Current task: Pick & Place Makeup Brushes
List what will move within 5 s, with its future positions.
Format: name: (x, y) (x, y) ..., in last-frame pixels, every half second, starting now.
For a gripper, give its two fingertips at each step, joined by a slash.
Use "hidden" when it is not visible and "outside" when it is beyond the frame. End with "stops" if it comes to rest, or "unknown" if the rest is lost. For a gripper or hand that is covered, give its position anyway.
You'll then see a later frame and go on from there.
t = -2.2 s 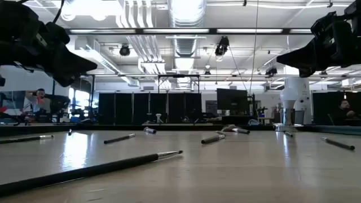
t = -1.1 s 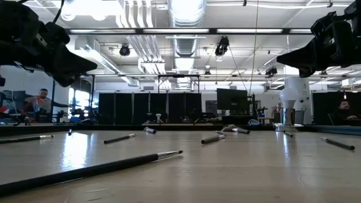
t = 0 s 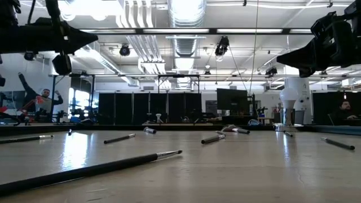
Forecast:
large fluffy makeup brush: (236, 130) (236, 130) (236, 130) (236, 130) (236, 130) (236, 130) (236, 130) (221, 103) (203, 67) (186, 32) (171, 2)
robot's left gripper: (101, 44)/(101, 44) (101, 61)/(101, 61) (106, 70)/(106, 70) (105, 73)/(105, 73) (104, 77)/(104, 77) (104, 77)/(104, 77) (104, 77)/(104, 77) (102, 73)/(102, 73) (115, 29)/(115, 29) (153, 6)/outside (169, 4)/outside
robot's right gripper: (277, 60)/(277, 60) (277, 56)/(277, 56) (282, 35)/(282, 35) (258, 58)/(258, 58) (233, 98)/(233, 98) (232, 121)/(242, 122) (229, 131)/(237, 131) (224, 109)/(224, 109) (192, 43)/(192, 43) (176, 8)/(176, 8) outside

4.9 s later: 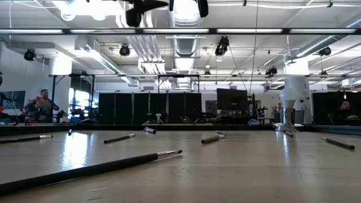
large fluffy makeup brush: (171, 2) (170, 1) (168, 5) (135, 7) hidden hidden (11, 24) hidden hidden hidden hidden
robot's left gripper: (167, 4)/outside outside (173, 5)/(174, 2) (144, 8)/(145, 6) outside (8, 27)/(8, 24) (2, 48)/(3, 44) outside outside (113, 26)/(113, 26) (130, 91)/(130, 91)
robot's right gripper: outside outside outside outside/(199, 0) (205, 9)/(205, 9) (202, 3)/(202, 3) (202, 3)/(202, 3) (202, 1)/(202, 1) (205, 8)/(205, 8) (212, 30)/(212, 30) (227, 29)/(227, 29)

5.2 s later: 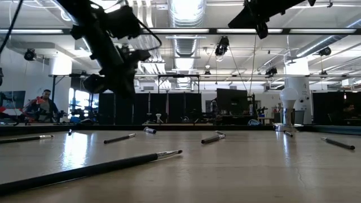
slim black makeup brush: (120, 139) (120, 139) (120, 138) (119, 126) (111, 77) (89, 13) (58, 10) (28, 8) (10, 6) hidden hidden
robot's left gripper: (131, 103)/(133, 102) (129, 123)/(139, 121) (128, 134)/(136, 133) (127, 130)/(127, 129) (136, 67)/(136, 67) outside outside outside outside outside outside
robot's right gripper: (229, 26)/(229, 26) (236, 24)/(236, 24) (241, 18)/(241, 18) (242, 17)/(242, 17) (243, 18)/(243, 18) (242, 17)/(242, 17) (240, 10)/(240, 10) (239, 3)/(239, 3) stops

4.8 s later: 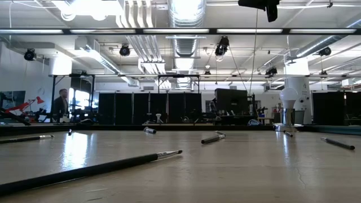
slim black makeup brush: (288, 134) (288, 134) (288, 134) (288, 134) (288, 134) (288, 134) (288, 133) (285, 129) (263, 94) (224, 34) (196, 4)
robot's left gripper: outside (6, 9)/(5, 6) outside outside (153, 60)/(153, 60) (140, 78)/(140, 78) (139, 79)/(139, 79) (139, 79)/(139, 79) (149, 60)/(149, 59) (167, 22)/(168, 12) (184, 6)/outside
robot's right gripper: (239, 4)/(239, 4) (239, 3)/(239, 4) (239, 8)/(240, 8) (248, 45)/(248, 45) (263, 78)/(263, 78) (287, 121)/(293, 122) (282, 131)/(292, 132) (281, 131)/(282, 131) (255, 88)/(255, 88) (223, 23)/(223, 24) outside

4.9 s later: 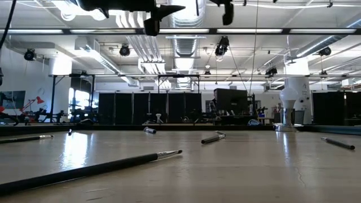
slim black makeup brush: (197, 5) (187, 1) (175, 12) (126, 10) (72, 5) hidden hidden hidden hidden hidden hidden
robot's left gripper: (183, 7)/outside outside (180, 2)/(180, 1) (149, 6)/(149, 5) outside outside outside outside outside outside (133, 10)/(133, 10)
robot's right gripper: outside outside outside (203, 3)/(203, 3) outside outside outside outside outside outside (236, 17)/(236, 17)

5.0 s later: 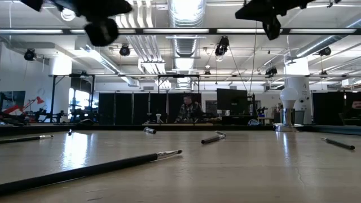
slim black makeup brush: (338, 144) (338, 144) (338, 144) (338, 144) (338, 144) (338, 144) (340, 144) (334, 142) stops
robot's left gripper: (133, 10)/(133, 10) (156, 38)/(156, 38) (138, 52)/(138, 52) (137, 53)/(137, 53) (136, 55)/(136, 55) (136, 55)/(136, 55) (136, 55)/(136, 55) (136, 56)/(136, 56) (137, 55)/(137, 55) (138, 57)/(138, 57) (137, 58)/(137, 58)
robot's right gripper: (236, 17)/(236, 17) (248, 53)/(249, 53) (263, 84)/(263, 84) (285, 122)/(300, 126) (315, 124)/(333, 125) (316, 137)/(328, 138) (315, 141)/(320, 142) (308, 139)/(311, 139) (287, 115)/(287, 115) (291, 127)/(301, 129) (292, 137)/(298, 138)

